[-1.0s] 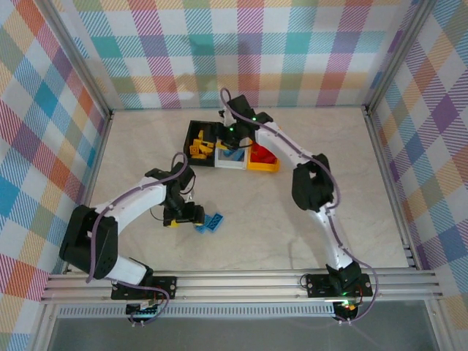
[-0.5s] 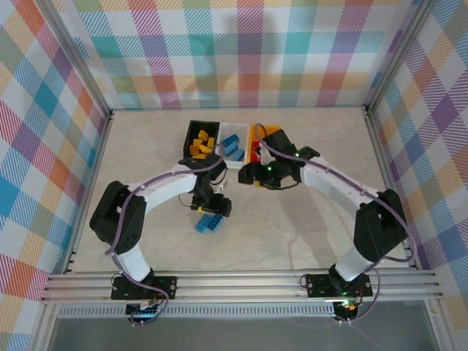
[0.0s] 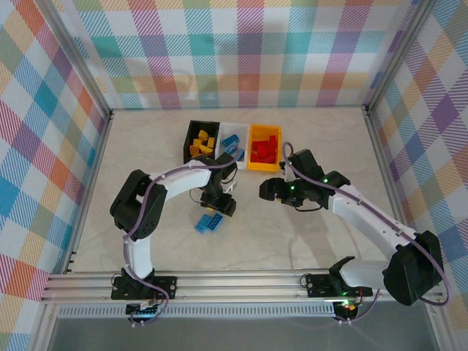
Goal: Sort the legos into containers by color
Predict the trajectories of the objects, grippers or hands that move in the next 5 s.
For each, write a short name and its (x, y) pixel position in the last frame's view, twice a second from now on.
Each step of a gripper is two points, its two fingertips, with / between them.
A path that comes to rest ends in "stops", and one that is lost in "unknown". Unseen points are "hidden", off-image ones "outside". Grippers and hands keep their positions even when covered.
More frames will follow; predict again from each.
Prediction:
blue lego brick: (215, 222) (215, 222) (213, 222) (221, 207) (230, 178) (238, 160) (238, 140) (231, 135) (234, 139) (238, 142) (242, 143)
robot's left gripper: (215, 210)/(228, 215) (212, 215)/(225, 221) (212, 217)/(219, 220) (220, 202)/(227, 205) (229, 173)/(236, 174) (236, 156)/(243, 156) (237, 132)/(244, 132) (229, 126)/(236, 126) (232, 134)/(238, 133) (229, 134)/(242, 133) (216, 127)/(233, 125)
robot's right gripper: (261, 194)/(277, 198) (262, 197)/(278, 201) (262, 197)/(278, 201) (263, 196)/(279, 201) (265, 189)/(281, 194) (262, 194)/(277, 199) (265, 207)/(282, 213) (266, 213)/(283, 220) (263, 208)/(281, 215) (262, 209)/(281, 215) (256, 210)/(274, 215)

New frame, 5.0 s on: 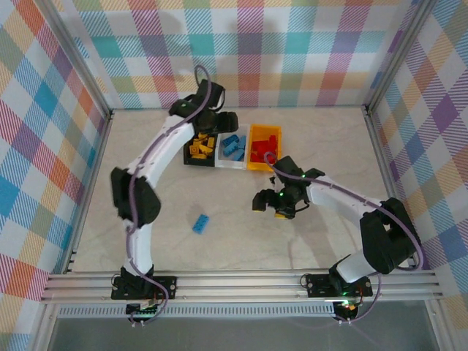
blue lego brick: (200, 224) (200, 224) (200, 224) (200, 223) (202, 223) (212, 222) (230, 161) (230, 148) (227, 150) stops
robot's left gripper: (215, 127)/(233, 125) (162, 178)/(185, 174) (132, 198)/(158, 191) (126, 201)/(153, 194) (123, 201)/(151, 194) (126, 200)/(154, 195) (146, 205)/(171, 198) (150, 201)/(175, 192) (147, 197)/(174, 188) (149, 181)/(176, 178) (143, 177)/(168, 172)
robot's right gripper: (255, 210)/(274, 215) (215, 222)/(234, 220) (195, 221)/(216, 218) (197, 221)/(216, 220) (195, 222)/(211, 222) (208, 221)/(216, 221) (229, 154)/(236, 156) (228, 141)/(236, 144) (226, 136)/(244, 139) (308, 173)/(327, 175) (306, 169)/(328, 167)

